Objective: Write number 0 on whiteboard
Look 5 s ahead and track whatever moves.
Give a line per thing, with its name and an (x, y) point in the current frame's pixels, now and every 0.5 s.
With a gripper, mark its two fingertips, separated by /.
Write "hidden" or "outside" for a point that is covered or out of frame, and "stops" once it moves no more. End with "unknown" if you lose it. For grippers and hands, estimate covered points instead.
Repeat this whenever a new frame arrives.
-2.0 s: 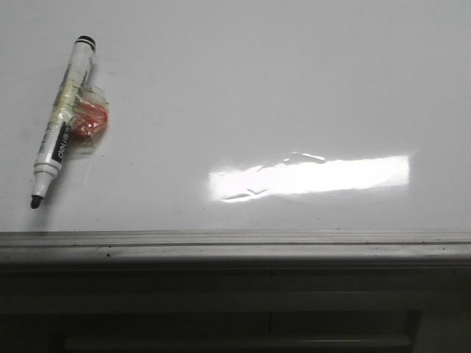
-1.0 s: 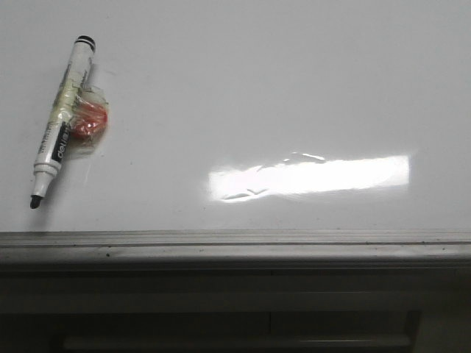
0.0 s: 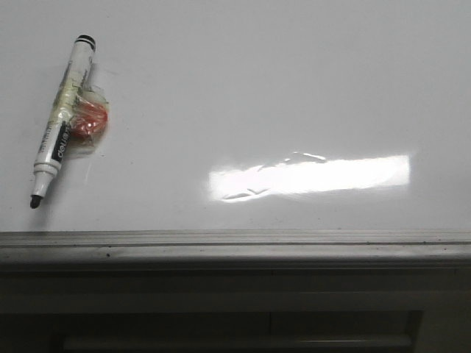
white marker with taped red magnet: (67, 119) (69, 119) (70, 118) (73, 119) (95, 99) (121, 18) (115, 6) (144, 6) (231, 3) (317, 1) hidden
left gripper: outside outside outside (53, 130)/(12, 139) (81, 168)/(67, 160) (83, 115)/(90, 89) (69, 108)/(88, 74) (68, 110)/(88, 76) outside outside outside

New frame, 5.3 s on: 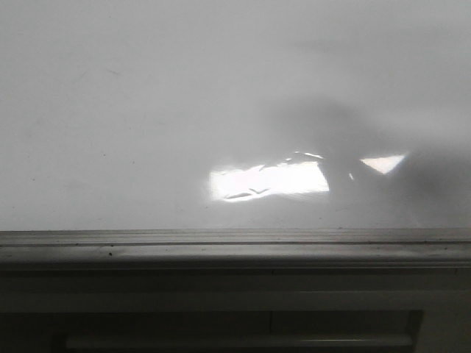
white marker with taped red magnet: hidden hidden (367, 12) (345, 41) (337, 83) (395, 121) (422, 71) (374, 27) (325, 17) hidden hidden
right gripper: outside outside (355, 23)/(363, 13) (332, 58)/(341, 46) (324, 104)/(333, 89) (386, 143)/(392, 124) (414, 91)/(419, 75) (365, 46)/(371, 32) (316, 37)/(324, 24) outside outside

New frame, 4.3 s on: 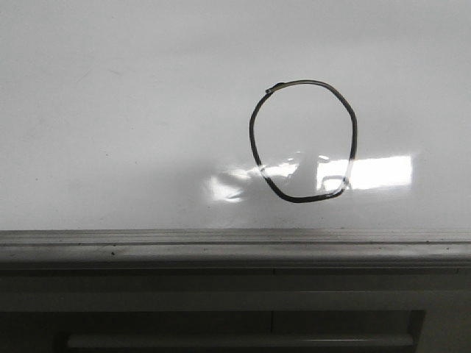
white marker with taped red magnet: hidden hidden hidden hidden hidden (84, 16) (117, 62) (122, 80) (135, 152) stops
left gripper: outside outside outside outside outside (115, 93)/(92, 104) (144, 136)/(122, 144) (150, 133)/(124, 144) (161, 125)/(119, 142) (169, 102)/(109, 127) outside

